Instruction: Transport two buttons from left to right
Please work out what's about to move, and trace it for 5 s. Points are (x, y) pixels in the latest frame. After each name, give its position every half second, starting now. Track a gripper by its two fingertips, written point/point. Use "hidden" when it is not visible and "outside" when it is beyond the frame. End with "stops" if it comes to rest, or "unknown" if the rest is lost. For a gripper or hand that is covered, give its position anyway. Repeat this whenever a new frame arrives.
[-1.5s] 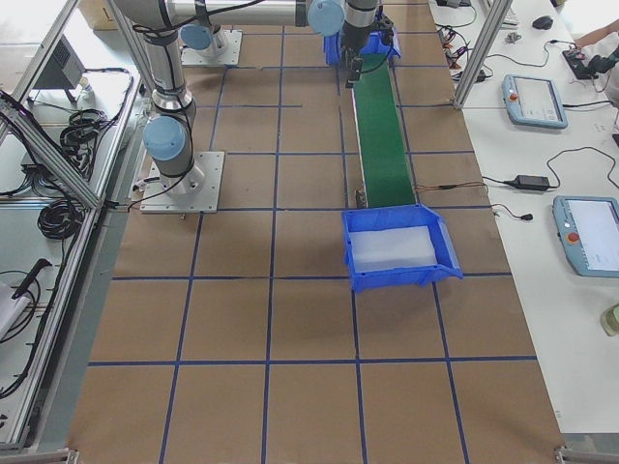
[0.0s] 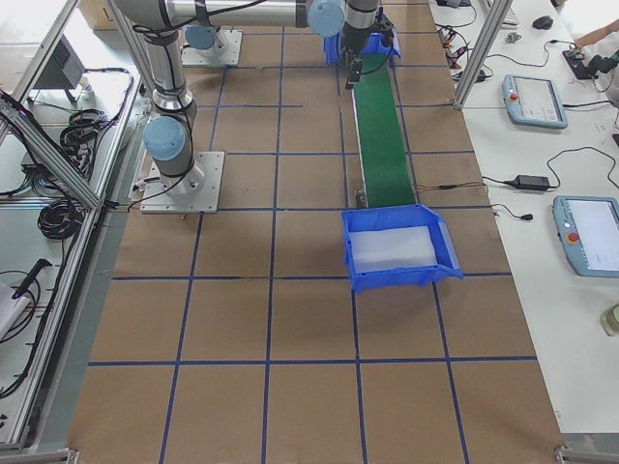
robot's left gripper: outside outside/(347, 4) (363, 23)/(349, 29) (355, 36)/(341, 41) (352, 39)/(341, 42) (357, 29)/(353, 31) (370, 11)/(368, 15) (373, 26)/(373, 31) (376, 51)/(376, 56) (370, 61)/(370, 66) (369, 52)/(369, 65)

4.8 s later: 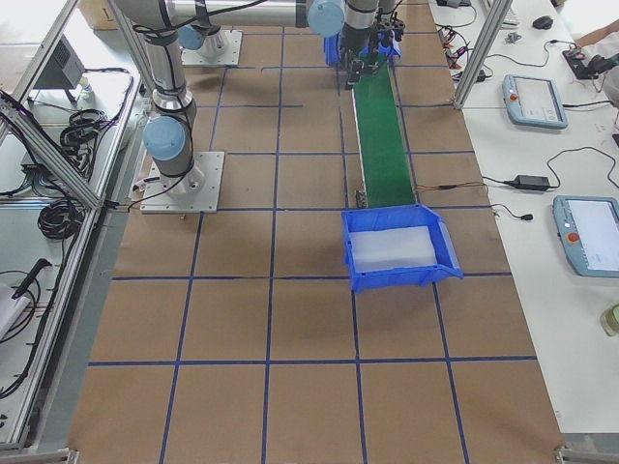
yellow-capped push button: (368, 67) (368, 69) (368, 71) (368, 74) (369, 76) (369, 78) (370, 81) (371, 83) (371, 86) stops
robot's left gripper: (369, 59)/(368, 68) (369, 33)/(366, 47) (369, 12)/(359, 23) (373, 8)/(356, 14) (374, 17)/(357, 20) (373, 24)/(356, 26) (373, 29)/(356, 31) (374, 36)/(358, 38) (371, 36)/(363, 38) (373, 17)/(367, 20) (371, 14)/(367, 17)

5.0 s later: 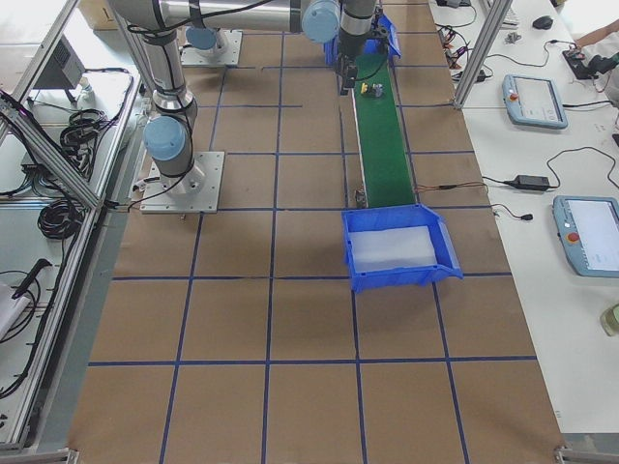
yellow-capped push button: (371, 90) (372, 92) (372, 95) (373, 97) (373, 99) (374, 102) (374, 104) (375, 106) (375, 109) stops
red-capped push button: hidden hidden (370, 65) (370, 67) (370, 70) (370, 73) (372, 75) (372, 77) (372, 79) stops
robot's left gripper: (371, 12)/(367, 16) (371, 38)/(370, 42) (368, 62)/(369, 67) (366, 58)/(368, 68) (347, 19)/(349, 33) outside/(328, 12) stops

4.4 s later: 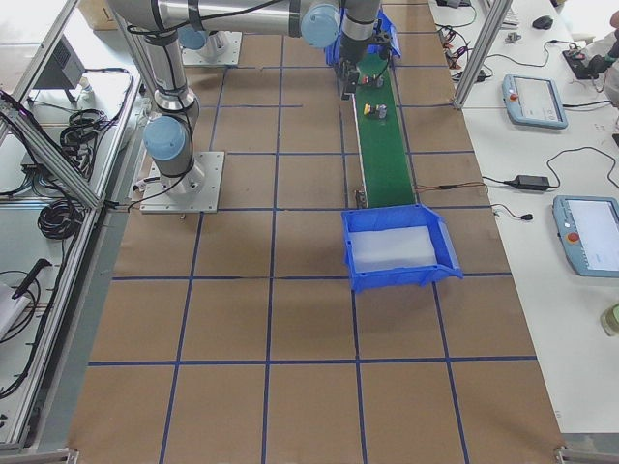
yellow-capped push button: (375, 110) (376, 113) (376, 115) (376, 118) (377, 120) (377, 122) (378, 125) (378, 127) (381, 132) (392, 142) (403, 153)
robot's right gripper: (341, 78)/(345, 98) (341, 78)/(345, 98) (342, 78)/(345, 98) (348, 79)/(351, 100) (373, 95)/(375, 115) (382, 101)/(382, 120) (383, 107)/(382, 125) (382, 115)/(380, 132) (382, 121)/(381, 134) (390, 124)/(390, 130) (406, 142)/(408, 149)

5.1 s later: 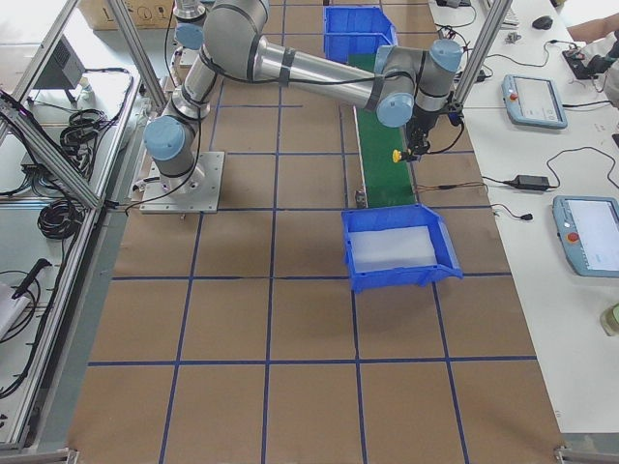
yellow-capped push button: (405, 156) (405, 190) (402, 218) (396, 241) (394, 251) stops
red-capped push button: hidden hidden hidden (377, 109) (378, 111) (378, 113) (379, 115) (379, 118) (379, 120) stops
robot's right gripper: (409, 150)/(411, 157) (413, 186)/(416, 194) (404, 217)/(407, 226) (399, 240)/(401, 250) (399, 245)/(401, 255) (402, 229)/(410, 255) (403, 185)/(414, 210) (397, 138)/(407, 161) (388, 107)/(395, 127) (383, 104)/(388, 122) (381, 115)/(385, 133)

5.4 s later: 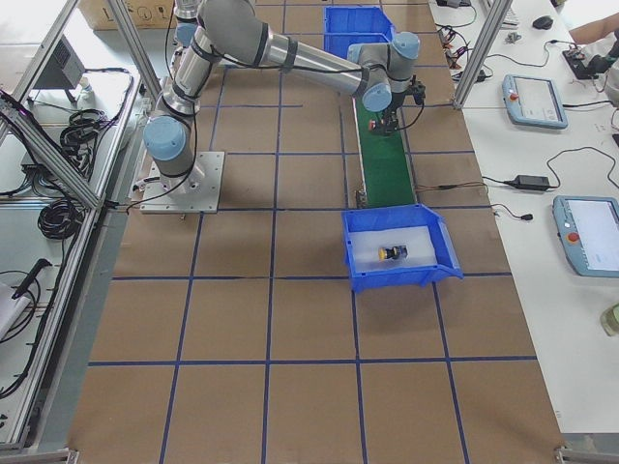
red-capped push button: (380, 126) (388, 133) (395, 141) (406, 171) (416, 200) (426, 229) (421, 239) (418, 245) (419, 247) (422, 245) (425, 244)
robot's right gripper: (383, 122)/(386, 134) (388, 124)/(390, 131) (401, 137)/(403, 144) (407, 175)/(410, 183) (422, 203)/(426, 212) (432, 222)/(436, 231) (425, 234)/(429, 243) (423, 240)/(427, 249) (423, 243)/(427, 252) (430, 240)/(433, 249) (432, 239)/(435, 248)

